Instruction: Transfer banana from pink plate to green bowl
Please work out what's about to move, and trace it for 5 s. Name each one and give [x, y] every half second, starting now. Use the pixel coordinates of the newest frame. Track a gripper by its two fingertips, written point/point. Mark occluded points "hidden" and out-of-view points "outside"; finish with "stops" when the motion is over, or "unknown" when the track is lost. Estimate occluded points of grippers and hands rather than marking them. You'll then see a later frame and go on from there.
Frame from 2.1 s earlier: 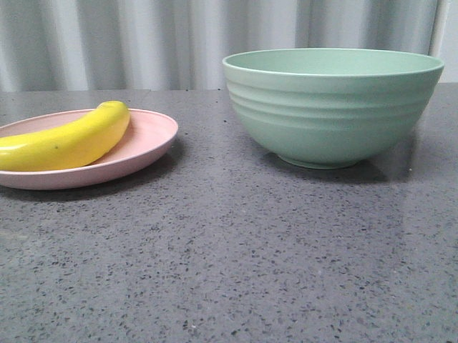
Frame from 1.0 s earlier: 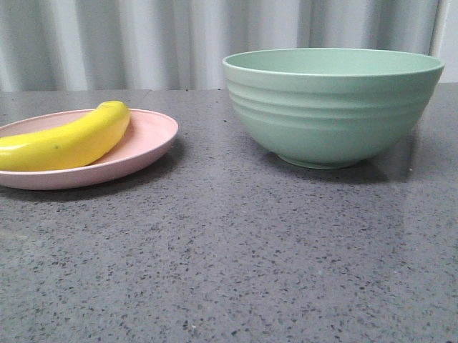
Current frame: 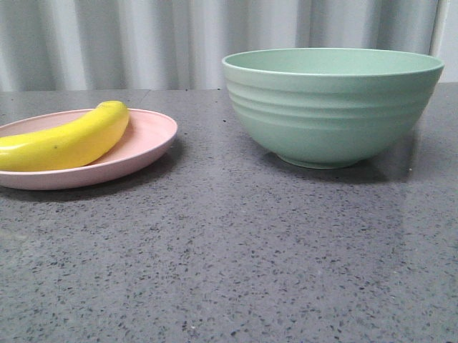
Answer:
yellow banana: [63, 143] [63, 143] [63, 143] [63, 143] [63, 143] [63, 143] [63, 143] [63, 143] [56, 143] [48, 129] [83, 86]
pink plate: [76, 149] [76, 149] [76, 149] [76, 149] [76, 149] [76, 149] [76, 149] [76, 149] [72, 149] [64, 149] [60, 149]
left gripper: outside outside outside outside outside outside outside [38, 84]/[7, 78] [70, 147]/[24, 139] [75, 151]/[41, 139] [117, 111]/[82, 100]

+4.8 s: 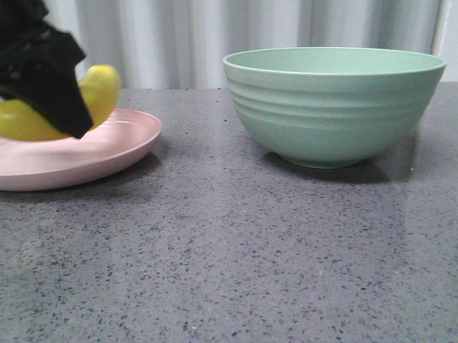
yellow banana: [54, 110] [126, 50] [145, 46] [145, 46] [149, 45] [176, 23] [256, 30] [331, 57] [362, 88] [365, 93] [365, 93]
left gripper: [84, 132]/[50, 121] [167, 79]/[130, 67] [189, 75]/[150, 64] [189, 75]/[150, 64] [193, 49]/[144, 35] outside outside outside outside outside outside
right gripper: outside outside [316, 28]/[326, 0] [253, 39]/[262, 0] [238, 25]/[244, 0] outside outside outside outside outside outside

